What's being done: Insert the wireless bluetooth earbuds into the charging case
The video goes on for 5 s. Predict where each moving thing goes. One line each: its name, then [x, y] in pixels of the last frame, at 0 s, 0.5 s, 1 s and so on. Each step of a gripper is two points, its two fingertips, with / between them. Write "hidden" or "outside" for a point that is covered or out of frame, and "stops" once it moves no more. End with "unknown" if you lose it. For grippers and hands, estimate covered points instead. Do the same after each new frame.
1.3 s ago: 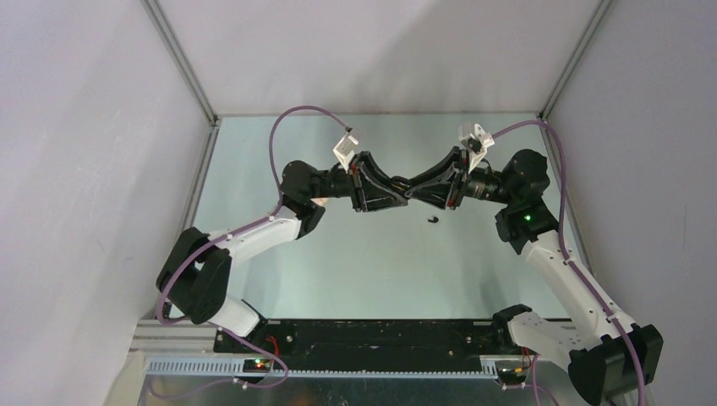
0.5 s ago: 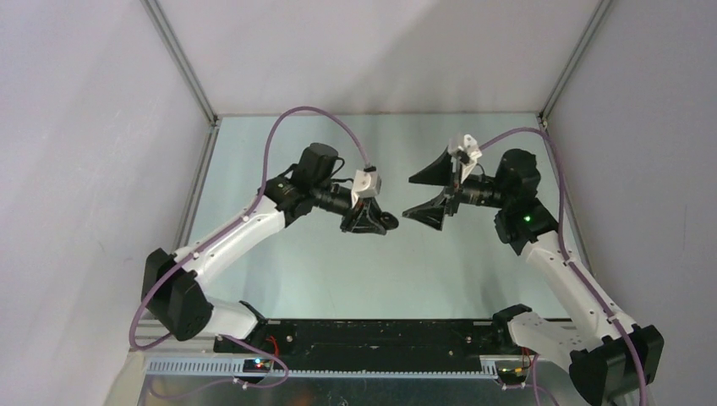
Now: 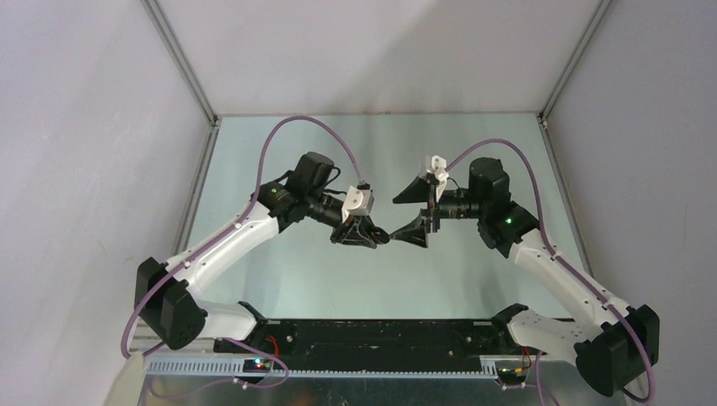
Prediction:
black charging case: [380, 236] [382, 234] [385, 233] [388, 231] [371, 210] [372, 217] [376, 226] [376, 229] [376, 231] [380, 227] [384, 222]
black earbud: hidden hidden hidden hidden [432, 220] [432, 220] [432, 220] [432, 220] [432, 220] [430, 200] [430, 170]
robot's left gripper: [380, 238]/[377, 246] [386, 237]/[384, 245] [386, 238]/[384, 245] [387, 240]/[385, 247] [368, 218]/[367, 225] [373, 223]/[372, 231] [377, 238]/[376, 246] [377, 239]/[375, 246] [376, 239]/[375, 247] [378, 237]/[377, 244] [386, 232]/[385, 238]
robot's right gripper: [389, 234]/[392, 201] [384, 238]/[388, 206] [389, 228]/[397, 195] [396, 218]/[407, 183] [424, 191]/[442, 175] [433, 202]/[448, 203] [435, 215]/[445, 218] [432, 216]/[439, 218] [433, 218]/[438, 219] [428, 214]/[431, 214] [434, 166]/[437, 164]

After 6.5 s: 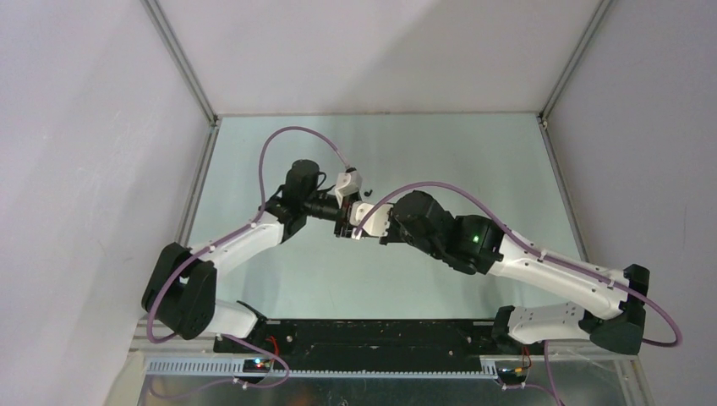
black charging case: hidden hidden hidden hidden hidden [373, 209] [373, 207] [372, 208] [361, 212] [344, 213] [343, 222]
robot's left gripper: [381, 228]/[380, 234] [379, 227]/[379, 233] [379, 227]/[379, 233] [378, 226]/[378, 232] [377, 224]/[377, 230] [376, 219]/[376, 224] [376, 216]/[375, 221] [376, 217]/[375, 223] [365, 221]/[364, 228] [346, 221]/[344, 229] [345, 229]/[343, 237]
robot's right gripper: [392, 212]/[393, 208] [389, 217]/[389, 213] [386, 217]/[387, 212] [385, 220]/[385, 215] [381, 219]/[381, 215] [380, 214]/[381, 210] [377, 225]/[383, 202] [399, 187]/[418, 156] [390, 192]/[409, 163] [370, 165]/[386, 148] [372, 180]/[386, 161]

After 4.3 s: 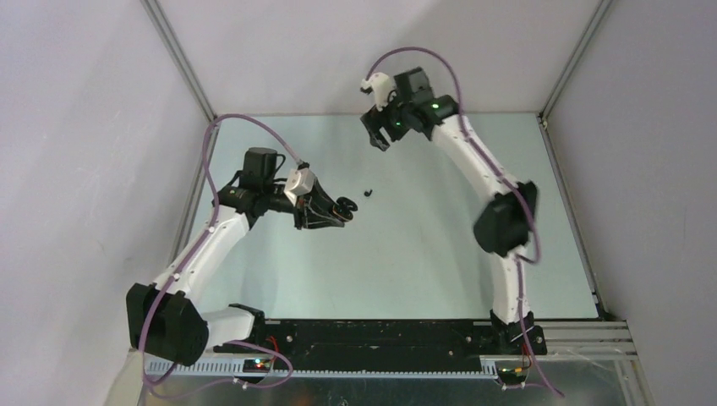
black charging case: [344, 209] [344, 221] [343, 224] [343, 223] [347, 214] [348, 212] [348, 197] [343, 190] stops
robot's left gripper: [347, 216]/[345, 224] [346, 228]/[344, 236] [345, 231]/[343, 239] [345, 227]/[342, 235] [347, 222]/[344, 229] [346, 223]/[345, 230] [355, 204]/[356, 210] [348, 192]/[349, 200] stops
robot's right gripper: [372, 144]/[389, 127] [372, 179]/[386, 161] [373, 188]/[386, 170] [377, 188]/[389, 169] [377, 182]/[390, 163] [375, 185]/[388, 165] [373, 186]/[388, 168] [370, 200]/[385, 182] [365, 210]/[381, 193] [377, 207]/[388, 185] [374, 202]/[381, 178]

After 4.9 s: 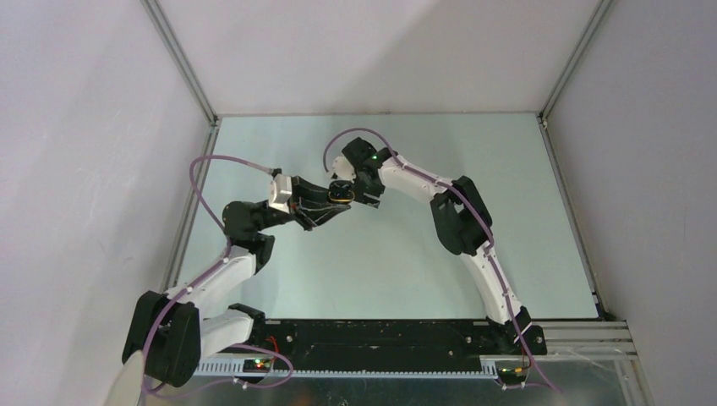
black earbud: hidden hidden hidden [362, 199] [362, 199] [362, 199] [362, 199] [365, 194] [376, 178] [403, 137] hidden
robot's right gripper: [375, 202]/[382, 178] [366, 202]/[372, 178] [355, 204]/[363, 181] [365, 203]/[382, 193] [358, 202]/[370, 200] [356, 197]/[367, 196] [358, 197]/[366, 197] [360, 197]/[365, 197] [364, 196]/[366, 196] [409, 133]/[412, 132] [380, 160]/[383, 157]

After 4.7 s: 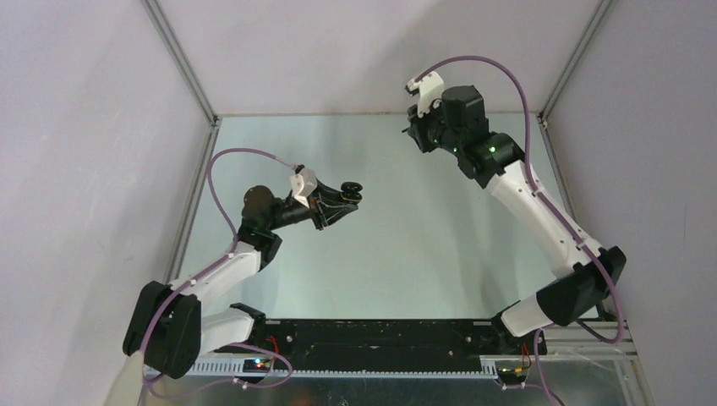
black earbud: [406, 130] hidden hidden hidden hidden hidden [409, 254] [419, 257] stops
robot's right gripper: [410, 131]/[413, 129] [370, 172]/[372, 169] [361, 191]/[363, 188] [358, 194]/[360, 190] [357, 193]/[359, 190] [357, 194]/[359, 192] [365, 189]/[368, 185] [431, 231]/[436, 219] [423, 240]/[423, 226] [420, 248]/[419, 236] [423, 257]/[421, 245]

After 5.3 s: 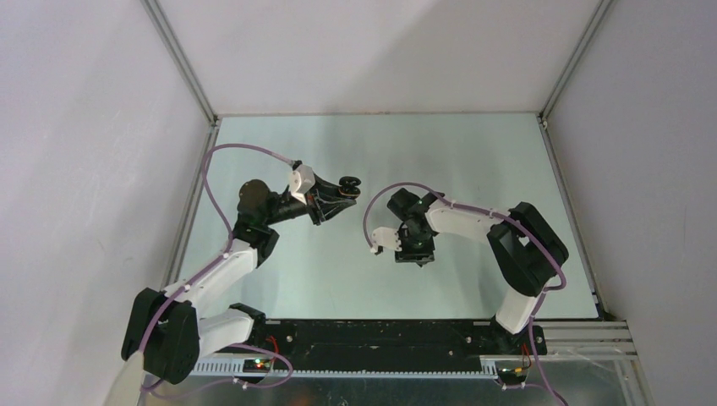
black earbud: [420, 261] [418, 262] [417, 262] [417, 262] [417, 262] [417, 262] [417, 262] [417, 262] [416, 261] [416, 258] [423, 211]
robot's right gripper: [423, 262]/[421, 251] [419, 264]/[418, 251] [419, 264]/[420, 245] [420, 255]/[421, 239] [418, 264]/[418, 251] [417, 262]/[418, 253] [418, 264]/[419, 256] [418, 263]/[419, 256] [418, 259]/[418, 257] [418, 257]/[419, 254] [426, 213]/[427, 210]

